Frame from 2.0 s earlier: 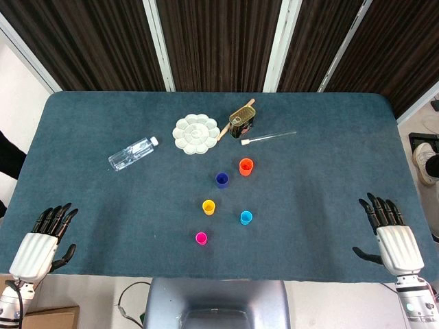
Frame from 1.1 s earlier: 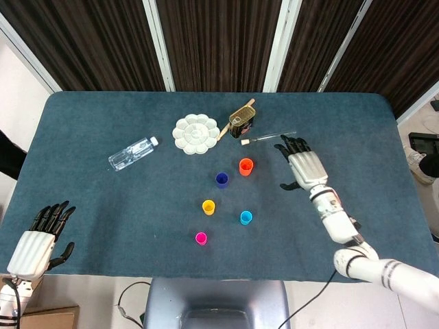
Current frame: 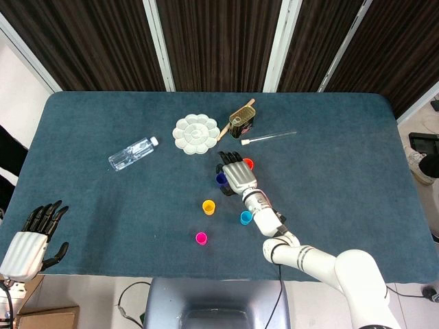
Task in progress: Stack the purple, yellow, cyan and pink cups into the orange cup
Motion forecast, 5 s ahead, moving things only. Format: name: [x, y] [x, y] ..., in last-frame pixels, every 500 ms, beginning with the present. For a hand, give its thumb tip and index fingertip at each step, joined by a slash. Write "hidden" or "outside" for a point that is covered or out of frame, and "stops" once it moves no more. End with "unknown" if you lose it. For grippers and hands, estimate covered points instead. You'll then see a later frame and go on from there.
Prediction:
purple cup: [222, 180] [225, 176] [245, 163] [249, 164] [247, 167] stops
yellow cup: [209, 207] [209, 207] [209, 207] [209, 207] [209, 207] [209, 207] [210, 203] [243, 168] [249, 161] [247, 166] [247, 167]
right robot hand: [221, 187]/[217, 171] [224, 182]/[221, 169] [243, 171]/[241, 156] [249, 170]/[245, 145] [232, 195]/[222, 165] [216, 214]/[204, 192] [211, 210]/[205, 195] [241, 174]/[240, 160] [248, 168]/[248, 154] [245, 172]/[242, 143] [229, 221]/[214, 192]

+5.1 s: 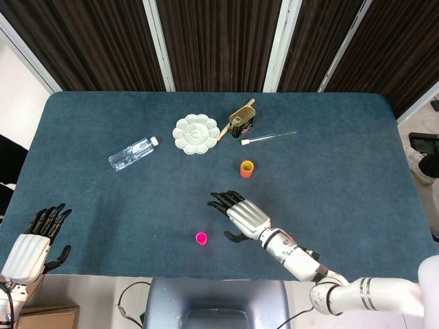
cyan cup: hidden [246, 218] [247, 216] [250, 199] [253, 159] [248, 162] hidden [247, 167] stops
pink cup: [201, 239] [201, 239] [201, 239] [201, 239] [201, 239] [201, 239] [201, 239] [201, 239] [201, 239] [204, 221] [218, 187]
left robot hand: [69, 246]/[71, 210] [66, 247]/[69, 211] [66, 246]/[68, 210] [66, 247]/[69, 210] [68, 246]/[70, 210] [66, 245]/[69, 209] [66, 246]/[68, 209] [64, 247]/[66, 210] [61, 247]/[62, 210] stops
right robot hand: [225, 232]/[208, 204] [243, 233]/[228, 211] [247, 224]/[240, 210] [249, 205]/[246, 194] [252, 165]/[250, 153] [244, 172]/[242, 156] [231, 198]/[222, 166] [214, 245]/[197, 220] [206, 243]/[197, 228] [208, 226]/[203, 213] [221, 193]/[219, 180]

